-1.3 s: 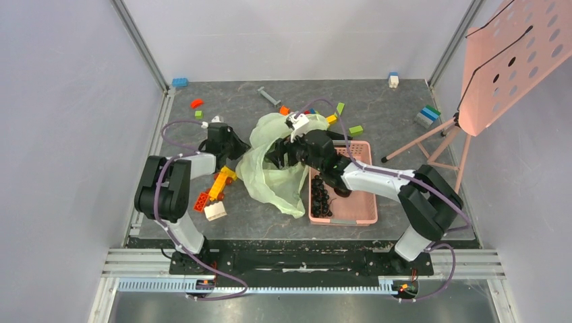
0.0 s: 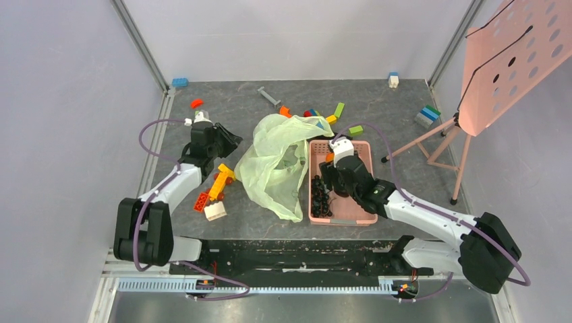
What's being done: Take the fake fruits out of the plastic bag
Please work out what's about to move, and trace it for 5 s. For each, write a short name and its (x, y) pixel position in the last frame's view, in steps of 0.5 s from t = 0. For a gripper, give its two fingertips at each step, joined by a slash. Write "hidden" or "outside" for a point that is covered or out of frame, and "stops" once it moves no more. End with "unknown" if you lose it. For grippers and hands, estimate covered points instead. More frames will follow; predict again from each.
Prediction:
light green plastic bag: (276, 164) (276, 164) (276, 164) (275, 163) (275, 163) (266, 155) (254, 146) (243, 137) (252, 156) (259, 170) (261, 171)
robot's left gripper: (237, 142)/(241, 139) (240, 146)/(250, 138) (256, 145)/(272, 140) (253, 150)/(268, 146) (259, 145)/(262, 144) (258, 139)/(258, 139) (252, 139)/(252, 139) (238, 122)/(239, 122) (225, 121)/(250, 126) (216, 141)/(242, 140) (213, 162)/(238, 160)
robot's right gripper: (324, 177)/(343, 169) (322, 176)/(346, 167) (325, 172)/(350, 164) (325, 172)/(350, 163) (326, 170)/(352, 161) (329, 168)/(355, 160) (332, 166)/(359, 159) (337, 166)/(364, 159) (337, 167)/(363, 160) (338, 166)/(364, 160) (347, 170)/(374, 165)

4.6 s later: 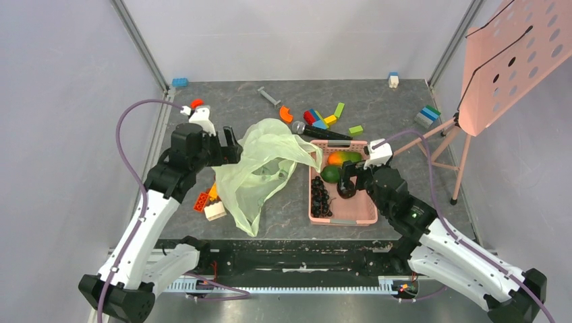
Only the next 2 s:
robot's left gripper: (215, 149)/(240, 148) (212, 164)/(237, 162) (210, 168)/(235, 166) stops
robot's right gripper: (339, 167)/(365, 160) (348, 170)/(376, 166) (349, 175)/(376, 169) (351, 179)/(378, 173) (353, 183)/(380, 176)

